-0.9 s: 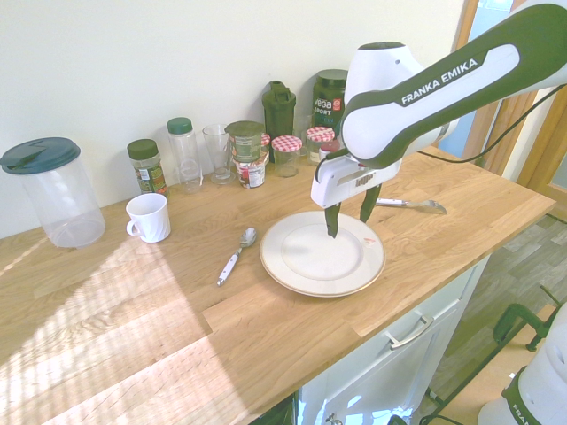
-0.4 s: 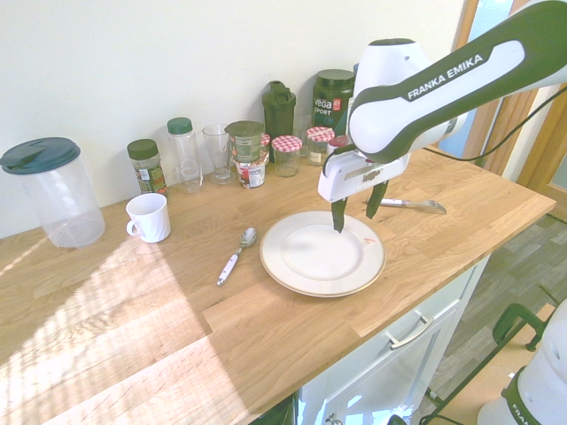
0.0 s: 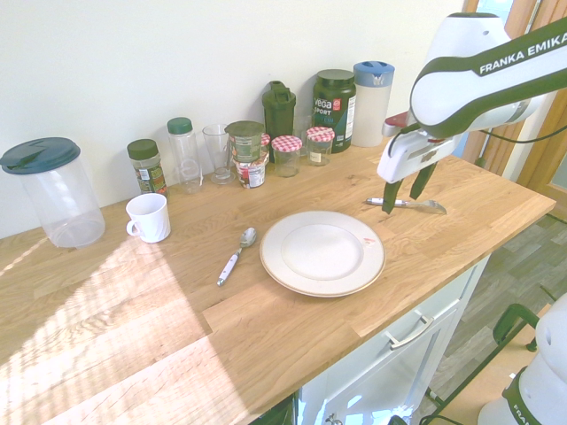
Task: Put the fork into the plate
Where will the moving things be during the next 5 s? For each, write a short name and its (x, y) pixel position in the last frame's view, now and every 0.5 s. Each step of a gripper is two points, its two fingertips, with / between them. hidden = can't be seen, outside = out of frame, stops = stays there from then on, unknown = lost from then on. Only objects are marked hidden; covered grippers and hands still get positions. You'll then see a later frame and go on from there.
white-handled metal fork: (407, 205) (407, 205) (407, 205) (407, 205) (407, 205) (407, 206) (408, 206) (395, 205) (373, 205) (351, 205) (322, 219)
gripper: (411, 196)/(387, 209) (416, 173)/(398, 184) (412, 184)/(399, 196) (404, 190)/(393, 202) (400, 196)/(393, 204) (394, 201)/(392, 203) (394, 201)/(392, 202) (399, 194)/(398, 196) (373, 195)/(372, 197) (334, 198)/(333, 201) (306, 212)/(304, 214)

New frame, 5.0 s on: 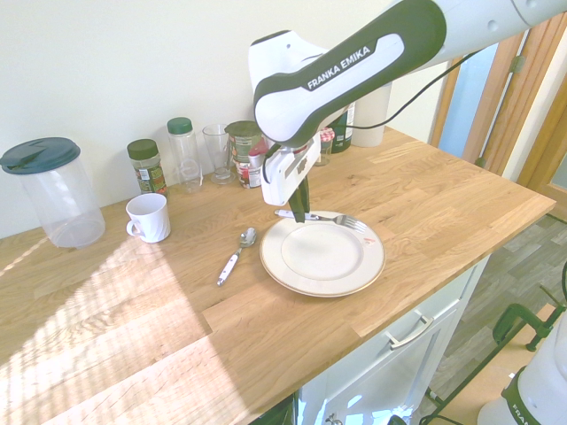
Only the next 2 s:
white-handled metal fork: (322, 219) (317, 230) (318, 232) stops
gripper: (306, 212)/(304, 214) (298, 224)/(296, 227) (302, 223)/(301, 226) stops

